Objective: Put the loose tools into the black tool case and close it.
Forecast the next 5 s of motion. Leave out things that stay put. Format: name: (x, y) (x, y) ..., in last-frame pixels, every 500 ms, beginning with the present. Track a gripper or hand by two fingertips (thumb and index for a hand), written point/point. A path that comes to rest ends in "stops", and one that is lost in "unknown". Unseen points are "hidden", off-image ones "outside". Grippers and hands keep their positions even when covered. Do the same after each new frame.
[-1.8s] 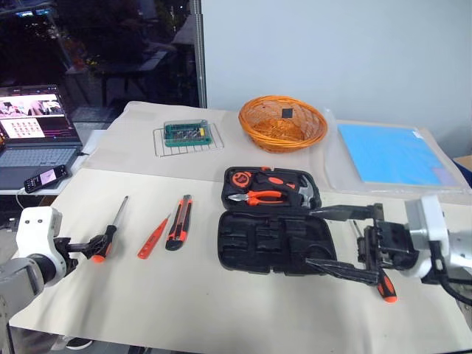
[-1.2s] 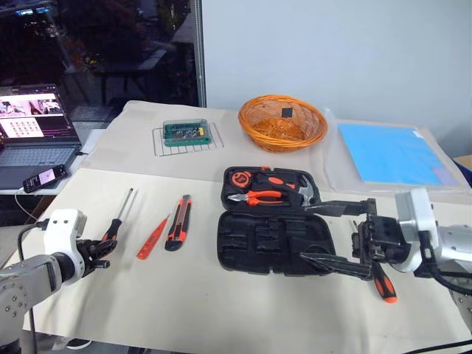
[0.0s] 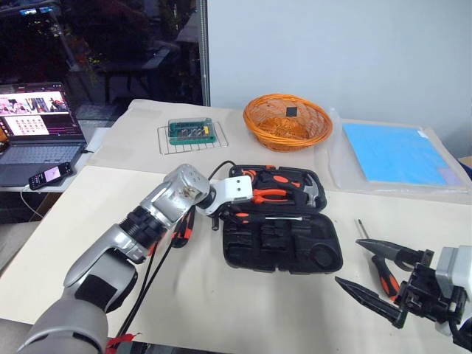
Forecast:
black and orange screwdriver: (379, 262) (378, 260) (379, 261) (379, 260) (381, 259) (382, 257) (334, 229) (295, 225) (292, 230) (289, 234) (286, 236)
left gripper: (244, 215)/(243, 223) (247, 210)/(246, 218) (253, 212)/(254, 217) (258, 212)/(260, 223) (262, 213)/(266, 235) (265, 214)/(272, 248) (235, 213)/(242, 249) (215, 216)/(223, 251) (212, 215)/(222, 250) (210, 215)/(220, 248) (199, 211)/(213, 240)
right gripper: (355, 241)/(335, 277) (355, 237)/(334, 274) (354, 233)/(332, 267) (364, 241)/(343, 268) (378, 255)/(363, 271) (393, 268)/(382, 274) (353, 233)/(346, 242) (313, 222)/(310, 232) (303, 214)/(299, 225) (293, 206)/(288, 217) (288, 215)/(285, 219)

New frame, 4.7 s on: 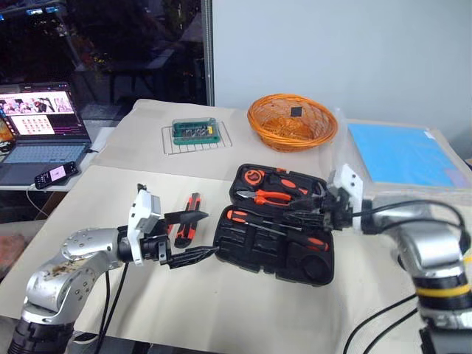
orange voltage tester pen: (164, 235) (161, 236) (164, 226) (172, 209) (206, 210) (250, 228) (253, 231) stops
left gripper: (209, 215)/(219, 248) (191, 207)/(207, 233) (178, 205)/(193, 223) (171, 208)/(179, 218) (193, 214)/(194, 220) (234, 222)/(232, 230) (238, 224)/(237, 233) (245, 219)/(246, 229) (258, 204)/(264, 219) (254, 222)/(257, 230) (223, 214)/(233, 219)
right gripper: (289, 203)/(283, 215) (288, 221)/(285, 225) (292, 226)/(288, 241) (299, 226)/(294, 259) (318, 230)/(309, 272) (343, 237)/(327, 280) (344, 241)/(327, 283) (343, 241)/(326, 283) (340, 240)/(324, 283) (339, 240)/(323, 284) (335, 236)/(319, 279)
person's hand: outside outside outside outside outside (31, 172)/(30, 167) (34, 171)/(32, 166) (31, 167)/(29, 162) (29, 158)/(25, 153) (27, 158)/(21, 154) outside

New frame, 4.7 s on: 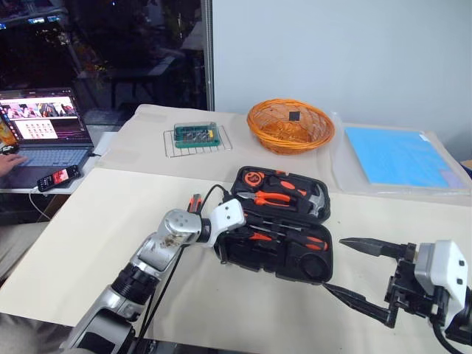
orange and black utility knife: (190, 221) (191, 221) (192, 220) (208, 205) (249, 233) (264, 252) (266, 255) stops
left gripper: (252, 229)/(254, 234) (204, 203)/(219, 209) (185, 212)/(201, 215) (201, 207)/(212, 216) (239, 230)/(239, 241) (253, 247)/(251, 259) (258, 242)/(258, 250) (257, 246)/(259, 250) (264, 242)/(266, 246) (292, 209)/(299, 240) (291, 209)/(297, 242)
right gripper: (339, 240)/(322, 284) (332, 233)/(316, 276) (327, 226)/(316, 271) (334, 227)/(323, 272) (350, 238)/(334, 282) (353, 243)/(335, 286) (353, 241)/(334, 284) (352, 238)/(333, 280) (366, 236)/(342, 270) (420, 253)/(393, 265) (410, 254)/(402, 261)

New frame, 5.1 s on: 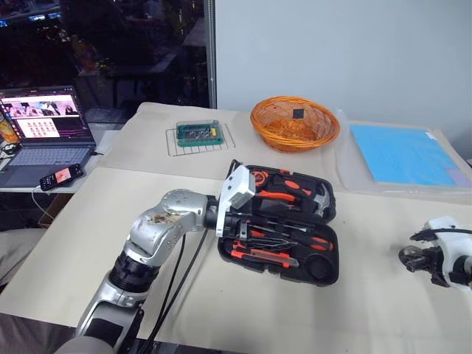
black tool case: (280, 226) (276, 224) (281, 226) (279, 225) (279, 224) (277, 219) (275, 208) (274, 198) (271, 200) (264, 222) (262, 227)
black and orange screwdriver: (268, 223) (265, 222) (271, 223) (268, 222) (268, 221) (267, 218) (264, 212) (262, 206) (261, 202) hidden hidden
black and orange screwdriver: (292, 236) (288, 235) (294, 237) (291, 236) (291, 235) (289, 231) (286, 225) (283, 218) (282, 214) hidden hidden
orange voltage tester pen: (254, 234) (251, 234) (256, 235) (254, 234) (254, 233) (253, 230) (250, 224) (248, 218) (247, 214) hidden hidden
orange and black utility knife: (263, 255) (260, 255) (264, 255) (262, 254) (262, 254) (261, 250) (259, 243) (257, 236) (256, 232) hidden hidden
roll of black tape: (412, 257) (371, 236) (332, 265) (318, 266) (318, 266) (317, 261) (314, 253) (311, 245) (310, 240) hidden hidden
left gripper: (291, 209)/(297, 243) (265, 209)/(268, 243) (244, 215)/(245, 253) (242, 215)/(243, 252) (235, 190)/(247, 211) (231, 171)/(245, 180) (230, 165)/(239, 171) (230, 158)/(234, 162) (220, 167)/(221, 176) (203, 198)/(201, 220) (208, 214)/(206, 246)
right gripper: (408, 254)/(404, 260) (370, 237)/(365, 244) (330, 269)/(324, 275) (317, 270)/(312, 275) (324, 229)/(316, 242) (333, 185)/(322, 193) (330, 178)/(324, 184) (328, 171)/(325, 175) (324, 191)/(323, 195) (312, 256)/(311, 259) (294, 279)/(293, 282)

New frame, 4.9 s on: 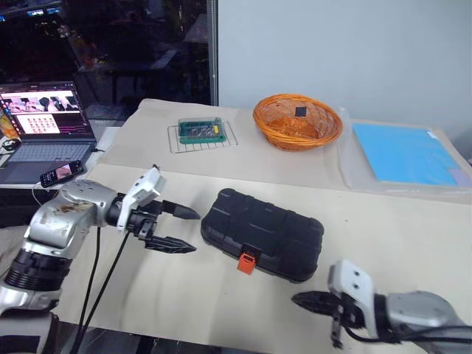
black tool case: (263, 235) (262, 195) (260, 195) (257, 194) (255, 193) (252, 192) (254, 192) (254, 192) (248, 190) (250, 191) (246, 193)
left gripper: (201, 218)/(197, 249) (237, 200)/(240, 233) (239, 208)/(240, 238) (238, 208)/(239, 238) (237, 208)/(239, 238) (237, 207)/(238, 237) (238, 208)/(240, 237) (238, 207)/(239, 237) (236, 205)/(238, 235) (237, 207)/(239, 236) (234, 210)/(237, 238)
right gripper: (293, 296)/(291, 299) (300, 209)/(299, 213) (290, 218)/(268, 230) (285, 214)/(266, 225) (280, 211)/(263, 220) (275, 207)/(260, 215) (279, 209)/(258, 220) (275, 214)/(273, 216) (269, 203)/(266, 206) (263, 195)/(261, 198) (261, 198)/(259, 200)

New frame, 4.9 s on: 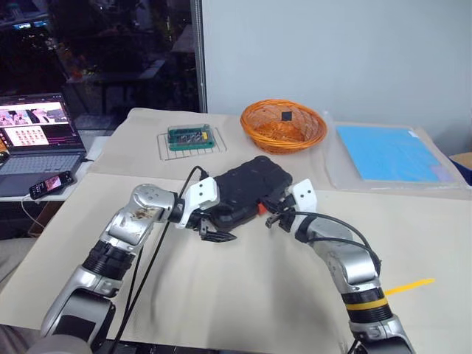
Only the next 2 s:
right gripper: (262, 198)/(260, 200) (260, 199)/(258, 201) (258, 200)/(256, 202) (259, 199)/(256, 201) (305, 213)/(294, 230)

